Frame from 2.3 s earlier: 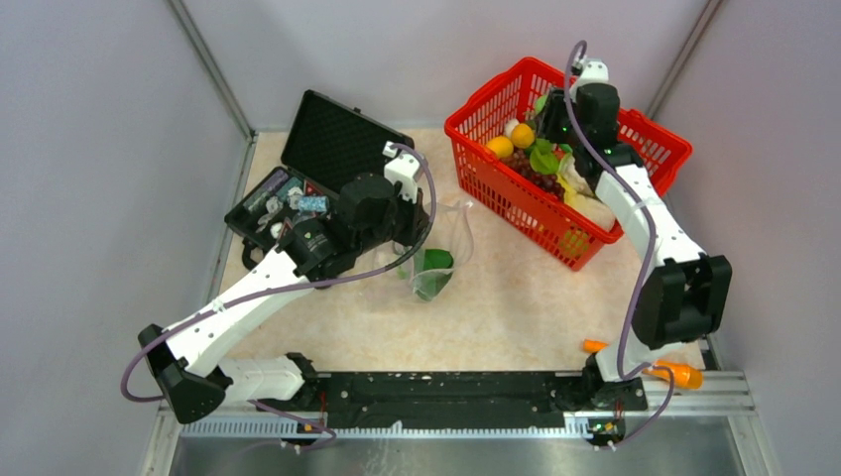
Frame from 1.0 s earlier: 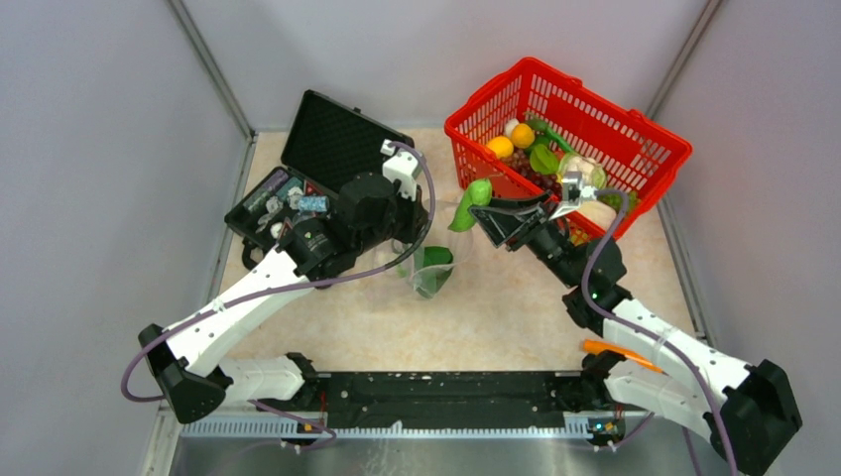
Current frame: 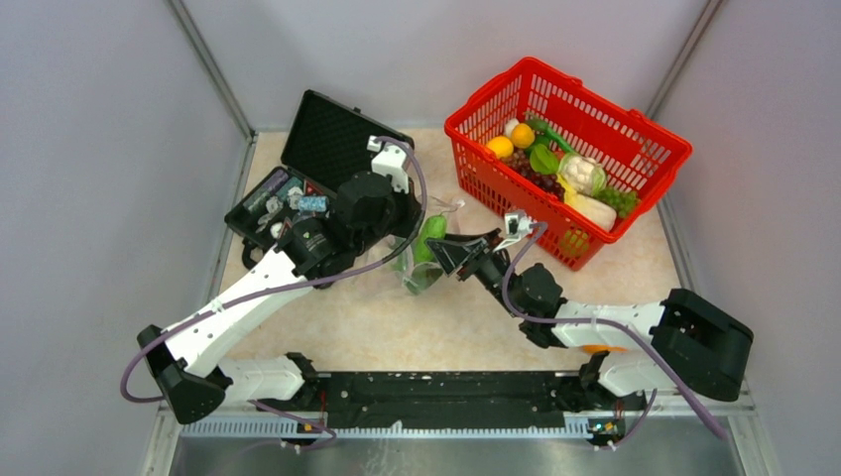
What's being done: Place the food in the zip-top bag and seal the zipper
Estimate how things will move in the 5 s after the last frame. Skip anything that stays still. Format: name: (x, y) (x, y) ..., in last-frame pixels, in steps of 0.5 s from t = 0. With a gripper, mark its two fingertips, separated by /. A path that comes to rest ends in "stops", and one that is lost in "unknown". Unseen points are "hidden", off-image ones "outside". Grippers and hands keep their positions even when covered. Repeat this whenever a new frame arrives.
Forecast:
clear zip-top bag: (420, 247) (414, 242) (405, 243) (394, 253) (404, 249) stops
green-yellow mango: (430, 239) (418, 240) (412, 242) (409, 247) stops
bunch of dark red grapes: (536, 175) (536, 175) (536, 175) (536, 175) (536, 175) (536, 175) (536, 175) (539, 174) (553, 171) (576, 168) (587, 168)
green bell pepper: (426, 272) (423, 266) (414, 270) (395, 277) (408, 274) stops
small light green vegetable: (402, 262) hidden (392, 245) (380, 250) (375, 257) stops
robot's left gripper: (423, 208)/(423, 208) (414, 202)/(414, 202) (379, 205)/(379, 205) (370, 218)/(370, 218) (400, 214)/(400, 214) stops
robot's right gripper: (428, 238)/(437, 234) (408, 232)/(427, 217) (437, 243)/(449, 227) (491, 199)/(512, 193) (542, 128)/(571, 131) (530, 161)/(560, 164) (523, 175)/(552, 174) (536, 176)/(542, 176) (547, 157)/(549, 157) (581, 143)/(583, 143) (580, 146)/(593, 149)

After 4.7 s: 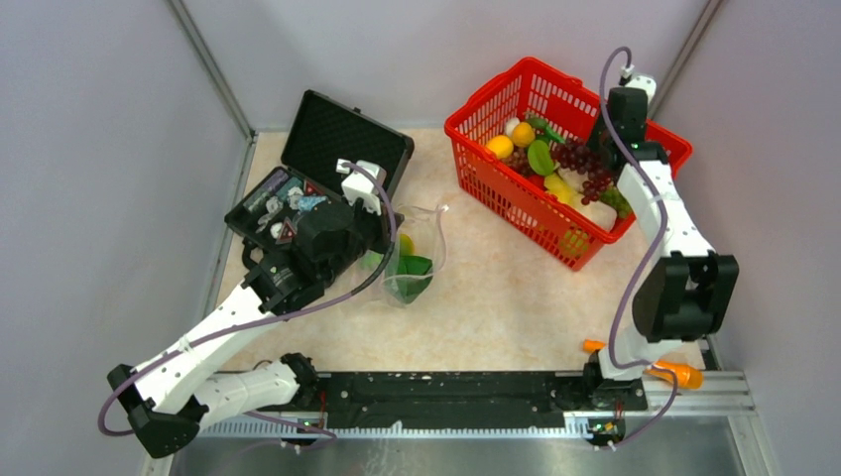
bunch of dark red grapes: (583, 167) (590, 169) (600, 175) (603, 177) (604, 173) (605, 164) (605, 128) (584, 115) (544, 118) (482, 153) (446, 177)
robot's right gripper: (596, 138)/(598, 138) (570, 148)/(597, 151) (578, 148)/(614, 146) (579, 163)/(607, 159) (589, 151)/(610, 152) (600, 148)/(601, 148) (613, 113)/(615, 113) (593, 103)/(595, 103) (564, 105)/(565, 105) (497, 139)/(498, 138) (461, 165)/(461, 164)

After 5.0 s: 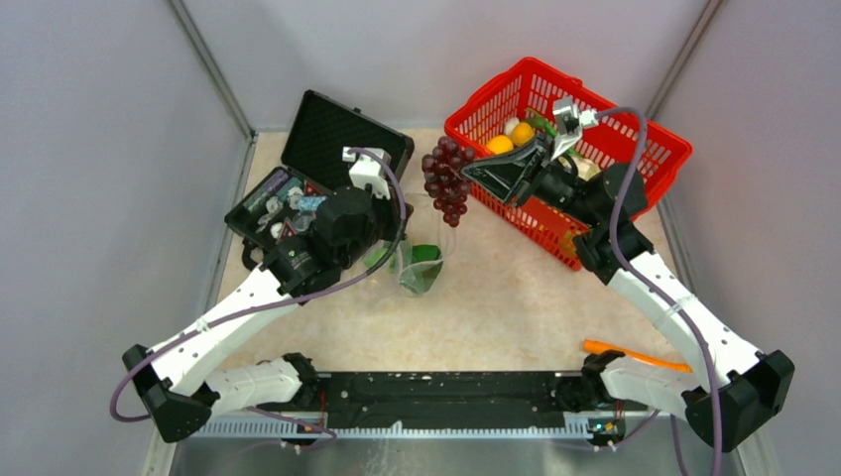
clear zip-top bag: (415, 247) (413, 244) (413, 241) (410, 244) (406, 241) (400, 236) (394, 231) (392, 229) (408, 241) (403, 221) (405, 242)
green-yellow mango: (403, 245) (407, 241) hidden hidden hidden hidden (406, 218) (400, 220) (413, 229) (415, 208) (413, 225)
bunch of dark red grapes: (447, 176) (425, 183) (424, 220) (421, 235) (414, 236) (405, 234) (397, 233) (387, 235) (399, 247) (393, 226) (398, 243)
green bell pepper: (423, 267) (424, 263) (424, 264) (424, 265) (421, 262) (416, 258) (411, 254) (407, 256) (422, 263) (421, 246) (420, 258)
small light green vegetable: (378, 258) (383, 254) (385, 250) (386, 262) (387, 264) (389, 263) (390, 262) (378, 274) (404, 288) (397, 268) (400, 287)
robot's left gripper: (411, 207)/(411, 207) (407, 201)/(407, 201) (397, 194)/(397, 194) (402, 201)/(402, 201) (378, 199)/(378, 199) (377, 198)/(377, 198) (361, 195)/(361, 195) (356, 196)/(356, 196) (386, 217)/(386, 217) (377, 187)/(377, 187) (386, 196)/(386, 196)
robot's right gripper: (462, 164)/(463, 164) (434, 173)/(434, 173) (435, 207)/(435, 207) (431, 220)/(439, 210) (436, 223)/(448, 204) (423, 229)/(441, 217) (423, 203)/(424, 203) (410, 193)/(411, 193) (415, 209)/(415, 209) (425, 190)/(426, 189) (426, 209)/(427, 208)

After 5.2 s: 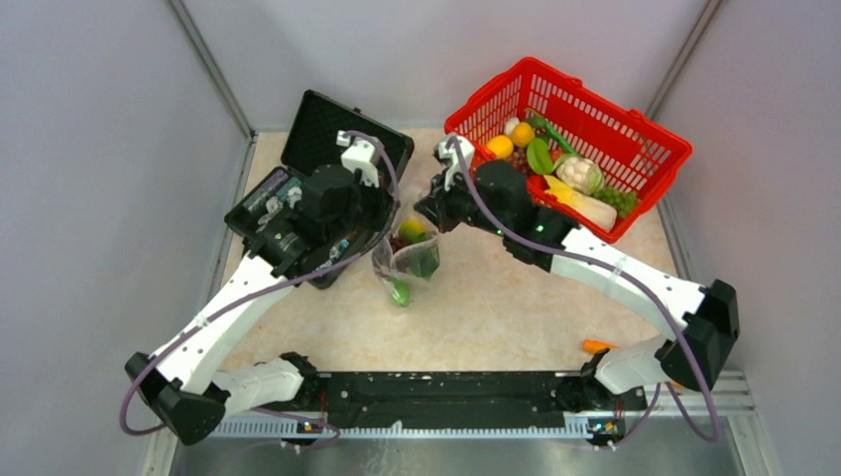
green-yellow mango: (413, 231) (423, 245) (425, 253) stops
dark green cucumber: (541, 129) (541, 129) (541, 129) hidden hidden hidden (547, 128) (552, 113) (533, 118) (479, 181) (449, 206)
green bell pepper: (420, 262) (410, 280) (403, 284) (409, 283) stops
small light green vegetable: (401, 293) (376, 286) (372, 286) (376, 290) stops
robot's right gripper: (414, 206)/(415, 206) (428, 209)/(453, 191) (536, 130)/(570, 127) (537, 137)/(566, 139) (524, 119)/(546, 121) (527, 126)/(545, 127) (534, 130)/(539, 130) (553, 117)/(559, 118) (551, 130)/(557, 129) (504, 188)/(507, 182) (458, 225)/(461, 219)

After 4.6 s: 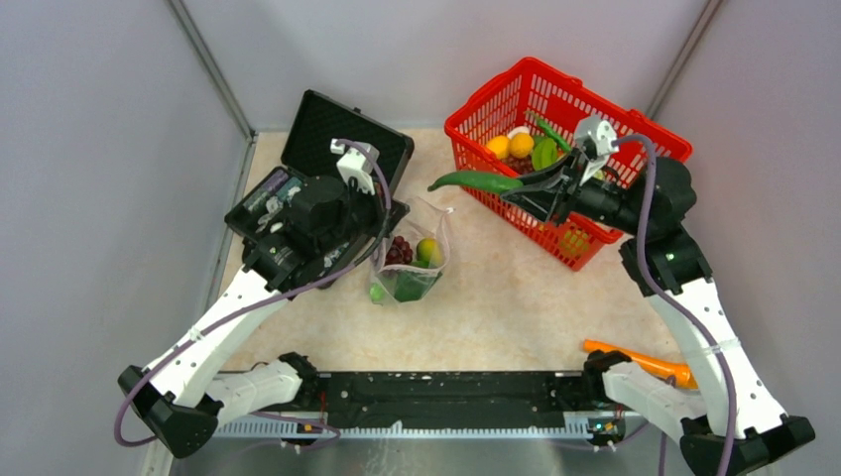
dark green cucumber: (478, 181) (445, 210) (423, 230) (425, 238) (427, 258) stops
green bell pepper: (411, 284) (413, 284) (419, 281) (429, 273) (427, 277) (422, 279) (418, 281) (416, 283) stops
small light green vegetable: (377, 292) (378, 292) (383, 294) (394, 298) (390, 297) (386, 295) (381, 293) stops
robot's right gripper: (503, 189)/(506, 183) (458, 225)/(461, 219) (435, 225)/(440, 219) (431, 223)/(437, 217) (424, 230)/(442, 208) (506, 144)/(536, 136) (562, 141)/(592, 148) (535, 133)/(561, 140) (530, 144)/(552, 145) (535, 155)/(543, 155) (539, 150)/(545, 150)

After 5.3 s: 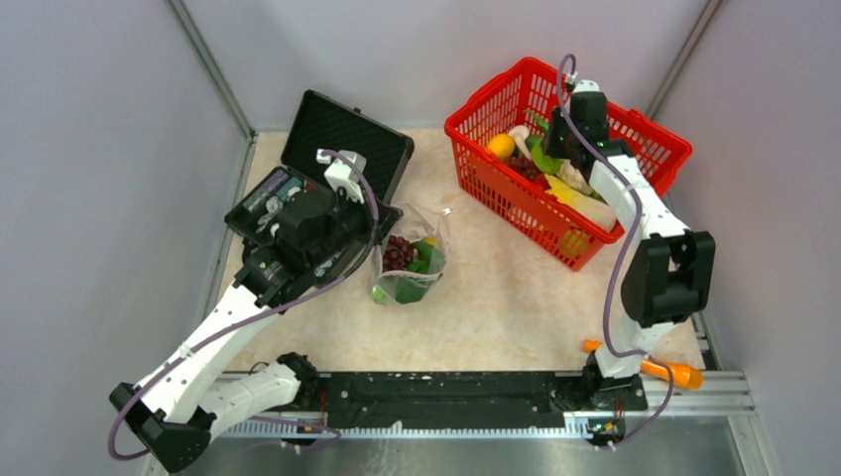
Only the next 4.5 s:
clear zip-top bag: (409, 255) (409, 255) (409, 254) (409, 254) (410, 254) (409, 254) (406, 251) (388, 251) stops
green-yellow mango: (428, 246) (428, 246) (430, 247) (430, 247) hidden hidden hidden (417, 256) stops
bunch of dark red grapes: (399, 254) (399, 254) (399, 254) (399, 254) (399, 255) (398, 253) (391, 250) (373, 251) stops
dark green cucumber: (422, 258) (422, 258) (422, 258) (422, 258) (422, 262) (424, 263) (419, 265) (401, 267) stops
green star fruit: (547, 156) (549, 149) (524, 148) (447, 215) (419, 241) (410, 256) (417, 250) (394, 256) stops
green bell pepper: (411, 285) (411, 285) (410, 284) (410, 284) (413, 284) (415, 283) (409, 281) (377, 284) stops
small light green vegetable: (378, 293) (378, 293) (378, 293) (379, 293) (381, 295) (383, 296) (380, 293) (357, 285) stops
robot's left gripper: (402, 211)/(402, 211) (403, 212)/(403, 212) (405, 211)/(405, 211) (405, 210)/(405, 210) (404, 208)/(404, 208) (403, 207)/(403, 207) (392, 202)/(392, 202) (372, 201)/(372, 201) stops
robot's right gripper: (544, 144)/(550, 145) (550, 135)/(557, 136) (528, 130)/(534, 128) (440, 206)/(443, 200) (407, 234)/(411, 229) (408, 235)/(416, 221) (426, 220)/(440, 200) (438, 211)/(459, 198) (412, 227)/(432, 214) (403, 237)/(412, 231)

